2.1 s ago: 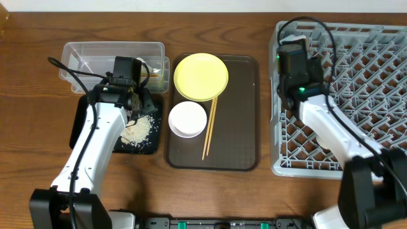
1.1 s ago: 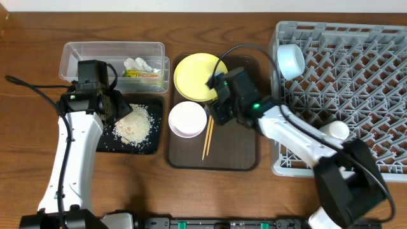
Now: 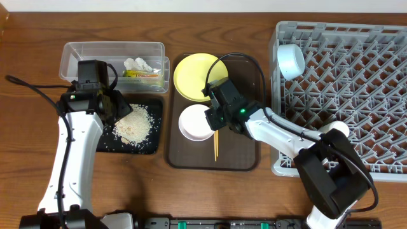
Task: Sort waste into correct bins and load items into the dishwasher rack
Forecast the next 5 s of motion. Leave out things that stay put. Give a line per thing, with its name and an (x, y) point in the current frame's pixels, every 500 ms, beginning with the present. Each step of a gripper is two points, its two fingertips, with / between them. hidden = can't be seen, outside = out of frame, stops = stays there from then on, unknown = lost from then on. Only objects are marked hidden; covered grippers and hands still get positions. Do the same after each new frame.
pale pink bowl: (196, 123) (229, 93) (323, 35) (357, 32) (350, 37) (339, 42) (333, 46) hidden (324, 66) stops
robot's right gripper: (211, 113)/(211, 113) (243, 76)/(243, 76) (357, 24)/(357, 24) (375, 29)/(375, 29) (360, 34)/(360, 34) (349, 42)/(349, 42) (322, 59)/(335, 57) (280, 69)/(297, 66) (219, 109)/(232, 103) (218, 121)/(230, 116) (217, 120)/(229, 116)

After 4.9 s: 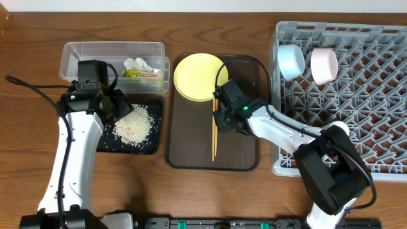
wooden chopstick: (216, 117) (217, 117) (223, 117) (232, 115) (236, 114) (240, 114) (278, 95) (289, 110) (287, 121) stops
robot's right gripper: (217, 120)/(229, 116) (216, 121)/(228, 116) (223, 123)/(235, 119) (236, 120)/(236, 120) (235, 121)/(235, 121) (243, 114)/(243, 114) (281, 99)/(281, 99) (288, 111)/(290, 111) (282, 103)/(290, 103) (233, 95)/(248, 92) (211, 122)/(223, 116)

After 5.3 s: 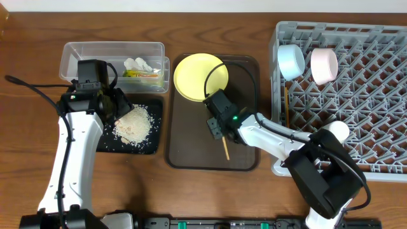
wooden chopstick: (220, 123) (236, 115) (257, 108) (286, 105) (286, 117) (286, 121) stops
yellow plate: (201, 77) (203, 78) (205, 78) (205, 78) (205, 78) (205, 78) (205, 78) (209, 82) (214, 86) (246, 82) (301, 75)
robot's right gripper: (219, 122)/(224, 120) (239, 120)/(239, 120) (255, 97)/(255, 97) (290, 101)/(290, 101) (283, 109)/(287, 109) (266, 80)/(278, 79) (230, 73)/(242, 71) (225, 87)/(233, 85) (233, 89)/(233, 89) (276, 66)/(276, 66) (346, 64)/(346, 64)

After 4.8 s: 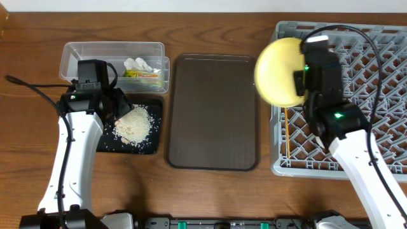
yellow plate: (284, 73) (315, 80) (315, 96) stops
robot's left gripper: (103, 118)/(124, 105) (103, 118)/(124, 105) (103, 118)/(124, 105) (104, 118)/(125, 105) (127, 117)/(151, 113) (126, 130)/(150, 127) (115, 136)/(147, 132) stops
robot's right gripper: (320, 63)/(320, 63) (359, 66)/(359, 66) (341, 78)/(341, 78) (316, 80)/(335, 77) (303, 86)/(337, 89) (306, 100)/(341, 104) (303, 129)/(337, 132) (301, 137)/(334, 140) (300, 139)/(334, 141) (300, 125)/(339, 119) (294, 130)/(331, 124)

